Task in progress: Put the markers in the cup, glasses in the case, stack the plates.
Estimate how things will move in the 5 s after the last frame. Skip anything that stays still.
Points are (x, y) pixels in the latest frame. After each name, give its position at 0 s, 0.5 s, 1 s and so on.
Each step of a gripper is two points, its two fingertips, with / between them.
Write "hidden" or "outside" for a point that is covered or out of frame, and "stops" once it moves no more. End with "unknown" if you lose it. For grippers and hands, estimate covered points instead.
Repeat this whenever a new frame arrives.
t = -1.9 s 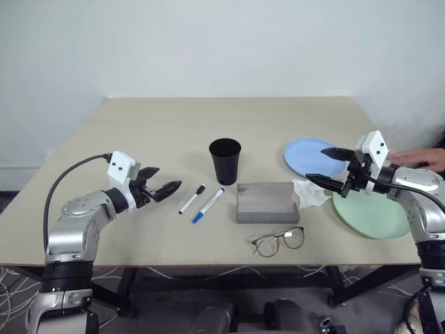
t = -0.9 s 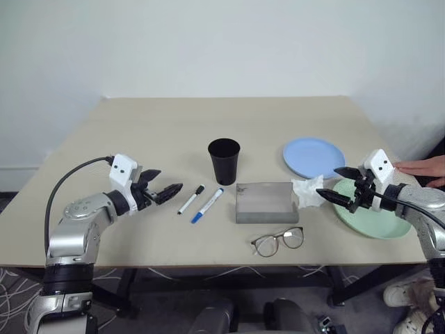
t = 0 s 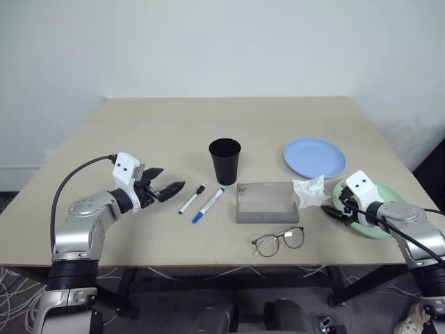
green plate: (372, 208) (378, 192) (384, 175) (358, 148) (328, 148) (314, 157) stops
crumpled white tissue: (310, 192) (310, 192) (310, 192) (310, 192) (310, 192) (310, 192) (310, 192) (310, 192) (310, 192) (310, 191) (305, 178)
right gripper: (337, 196)/(321, 207) (344, 185)/(334, 194) (351, 175)/(346, 181) (332, 157)/(330, 161) (306, 156)/(304, 160) (296, 160)/(291, 166) (320, 132)/(302, 152) (320, 167)/(303, 183) (319, 186)/(302, 200) (314, 193)/(310, 196) (309, 182)/(306, 185)

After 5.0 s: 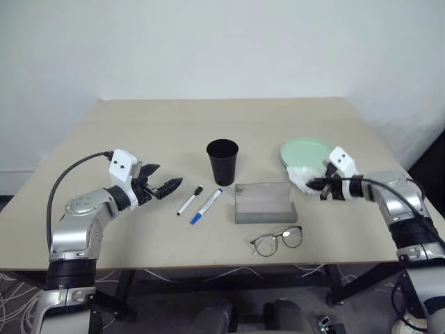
crumpled white tissue: (305, 178) (302, 145) (303, 157) (303, 157) (302, 157) (302, 157) (302, 157) (306, 157) stops
left gripper: (160, 166)/(182, 178) (161, 164)/(183, 176) (168, 148)/(191, 161) (204, 174)/(220, 192) (239, 201)/(248, 223) (269, 224)/(273, 250) (278, 222)/(284, 248) (283, 233)/(285, 240) (282, 231)/(283, 234) (279, 217)/(280, 220) (282, 213)/(285, 225)
right gripper: (309, 182)/(306, 185) (306, 150)/(303, 152) (324, 132)/(307, 143) (318, 148)/(305, 165) (312, 164)/(304, 186) (307, 179)/(302, 206) (309, 185)/(303, 212) (309, 183)/(303, 210) (309, 182)/(303, 208) (309, 179)/(302, 205) (307, 179)/(301, 205)

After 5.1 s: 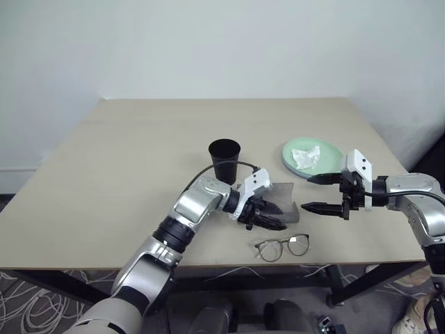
eyeglasses: (283, 247) (283, 247) (284, 247) (284, 247) (284, 247) (284, 247) (284, 247) (284, 247) (288, 247) (285, 229) (278, 207)
left gripper: (283, 213)/(286, 228) (284, 230)/(286, 244) (287, 234)/(288, 242) (288, 238)/(289, 241) (287, 235)/(288, 238) (284, 219)/(284, 221) (291, 223)/(291, 236) (289, 236)/(289, 248) (291, 244)/(291, 247) (289, 226)/(290, 229) (282, 204)/(283, 206)
right gripper: (307, 180)/(300, 205) (307, 180)/(300, 205) (313, 186)/(310, 214) (317, 190)/(316, 219) (318, 188)/(316, 217) (318, 186)/(315, 215) (316, 186)/(314, 216) (316, 191)/(313, 221) (316, 191)/(313, 219) (315, 188)/(312, 217) (314, 186)/(311, 215)

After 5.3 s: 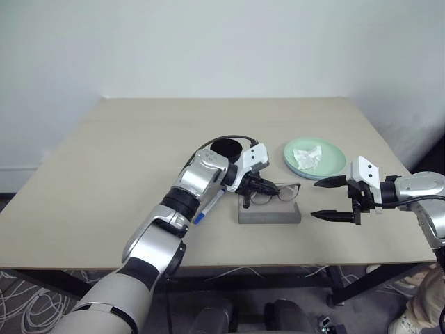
eyeglasses: (274, 193) (268, 208) (265, 224) (265, 228) (265, 228) (265, 228) (265, 228) (265, 228) hidden hidden hidden
grey glasses case: (266, 203) (268, 204) (268, 217) (268, 220) (268, 220) (268, 220) (268, 220) (268, 220) (268, 228) stops
left gripper: (279, 190)/(280, 193) (273, 207)/(273, 209) (270, 220)/(270, 223) (271, 207)/(272, 221) (272, 199)/(272, 210) (271, 194)/(272, 199) (267, 194)/(268, 197) (263, 187)/(264, 190) (265, 210)/(265, 213) (259, 211)/(260, 213) (240, 197)/(244, 206)

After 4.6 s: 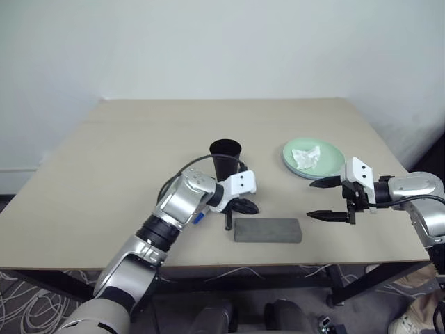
blue-capped marker: (208, 206) (208, 206) (208, 206) (209, 207) (210, 207) (214, 207) (242, 187) (239, 115) (234, 117) (232, 133) (232, 134)
left gripper: (258, 209)/(259, 212) (235, 194)/(241, 204) (212, 179)/(222, 196) (216, 185)/(225, 200) (218, 192)/(226, 206) (223, 201)/(226, 206) (248, 182)/(250, 186) (241, 105)/(246, 108) (236, 105)/(241, 108) (233, 124)/(238, 127) (233, 125)/(238, 128)

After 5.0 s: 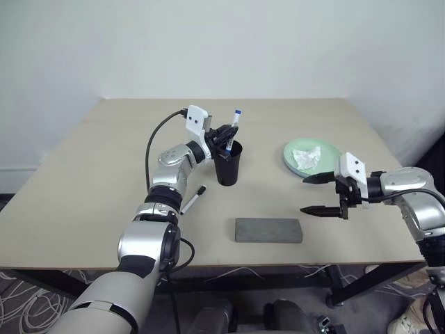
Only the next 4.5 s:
blue-capped marker: (232, 134) (230, 164) stops
black-capped marker: (192, 200) (192, 200) (192, 200) (192, 200) (192, 200) (191, 199) (188, 197) (186, 195) stops
left gripper: (233, 125)/(238, 128) (224, 121)/(242, 132) (206, 125)/(226, 142) (187, 166)/(204, 180) (195, 171)/(211, 186) (196, 172)/(211, 185) (191, 157)/(200, 165) (186, 141)/(189, 145) (188, 154)/(199, 162) (191, 165)/(203, 176)
right gripper: (302, 181)/(300, 209) (312, 164)/(307, 191) (313, 160)/(308, 188) (316, 159)/(310, 186) (316, 159)/(309, 186) (315, 162)/(309, 189) (314, 162)/(308, 190) (312, 163)/(307, 190) (311, 165)/(306, 192) (307, 166)/(302, 194)

